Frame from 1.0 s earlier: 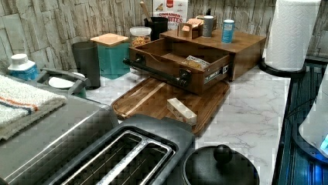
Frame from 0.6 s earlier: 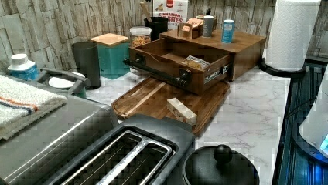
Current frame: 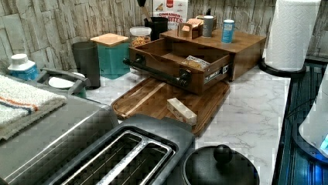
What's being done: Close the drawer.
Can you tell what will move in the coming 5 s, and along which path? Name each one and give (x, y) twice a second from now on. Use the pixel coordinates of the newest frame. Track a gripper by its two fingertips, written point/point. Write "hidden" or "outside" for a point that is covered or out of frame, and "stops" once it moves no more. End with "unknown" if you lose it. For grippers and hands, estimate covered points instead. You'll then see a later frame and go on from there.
wooden drawer with black handle: (180, 64) (180, 64) (180, 64) (180, 64) (180, 64) (180, 64) (180, 64) (182, 63) (192, 59) (203, 54) (211, 50)
black robot gripper: (141, 6)/(143, 6) (137, 20)/(140, 20) (130, 38)/(133, 38) (130, 55)/(133, 55) (136, 76)/(138, 76) (135, 86)/(138, 87) (137, 86)/(139, 86) (147, 79)/(150, 80) (159, 72)/(162, 73) (172, 65)/(174, 66) (182, 60)/(185, 61)

